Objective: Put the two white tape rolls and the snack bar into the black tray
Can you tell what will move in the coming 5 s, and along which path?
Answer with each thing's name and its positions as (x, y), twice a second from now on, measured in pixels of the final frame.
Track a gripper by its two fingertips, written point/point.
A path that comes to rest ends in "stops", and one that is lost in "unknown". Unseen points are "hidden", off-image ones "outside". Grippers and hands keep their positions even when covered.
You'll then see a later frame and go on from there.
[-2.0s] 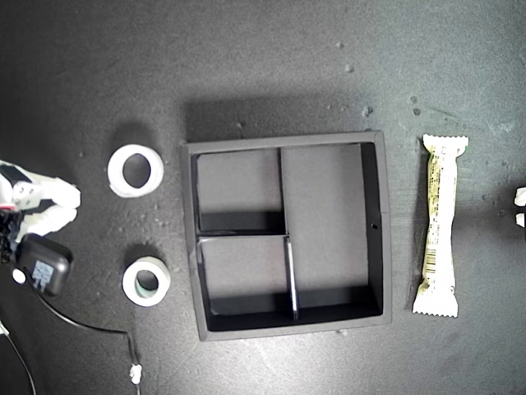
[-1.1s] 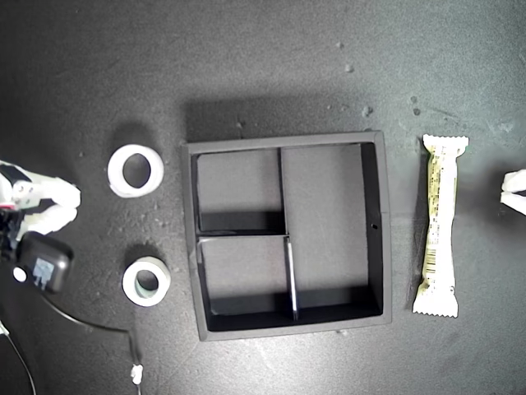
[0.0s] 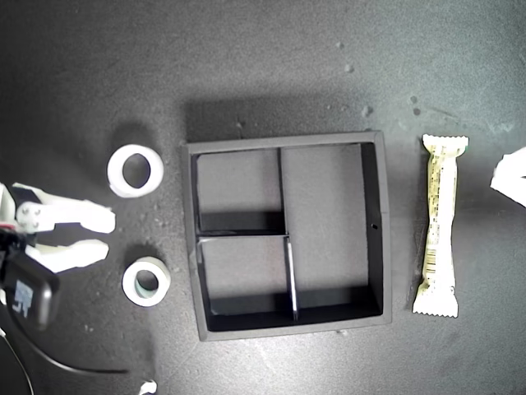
white tape roll: (136, 171) (136, 171) (136, 171) (135, 168) (132, 156) (133, 166) (156, 175) (222, 200) (238, 204) (247, 207) (247, 207)
yellow wrapped snack bar: (441, 225) (441, 225) (441, 225) (441, 225) (441, 225) (445, 226) (447, 239) (369, 273) (348, 258) (335, 248) (334, 244)
robot's left gripper: (107, 241)/(110, 231) (117, 213)/(124, 180) (122, 211)/(131, 181) (122, 208)/(130, 178) (132, 191)/(138, 164) (135, 189)/(135, 187) (158, 200)/(159, 198) (213, 218)/(214, 216) (216, 225)/(223, 209) (185, 229)/(198, 197) (142, 307)/(150, 283)
robot's right gripper: (487, 181)/(487, 181) (520, 225)/outside (465, 275)/(439, 261) (476, 260)/(449, 246) (470, 250)/(442, 236) (449, 227)/(431, 216) (455, 253)/(451, 251) (348, 289)/(344, 290) (357, 301)/(340, 304) (399, 258)/(356, 258) (468, 173)/(450, 138)

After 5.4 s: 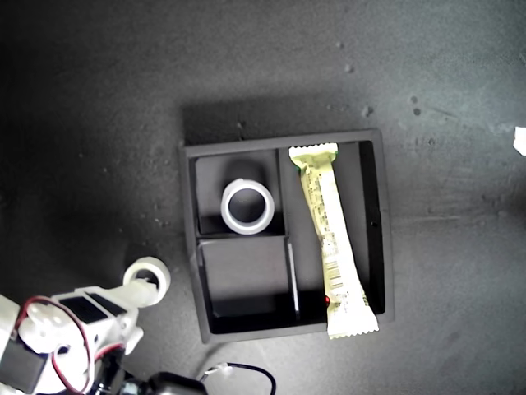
white tape roll: (146, 281) (141, 279) (137, 276) (164, 280) (200, 287) (232, 291) hidden (238, 303) stops
robot's left gripper: (143, 327)/(149, 306) (147, 319)/(152, 298) (145, 296)/(146, 293) (135, 282)/(136, 279) (207, 309)/(208, 306) (232, 308)/(233, 306) (225, 316)/(238, 293) (219, 324)/(233, 298) (81, 248)/(83, 238) (59, 211)/(59, 211) (59, 198)/(59, 198)
robot's right gripper: (524, 187)/(521, 162) outside outside outside (508, 218)/(508, 217) (506, 221)/(506, 220) (506, 221)/(506, 221) (506, 224)/(506, 223) (506, 223)/(506, 222) (506, 206)/(506, 205) (517, 197)/(517, 197)

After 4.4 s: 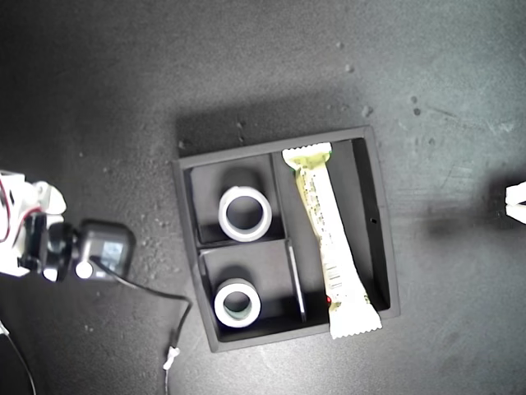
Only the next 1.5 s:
robot's left gripper: (57, 217)/(57, 216) (59, 199)/(59, 199) (67, 199)/(67, 199) (65, 199)/(65, 194)
robot's right gripper: (505, 209)/(505, 208) (516, 197)/(516, 196) stops

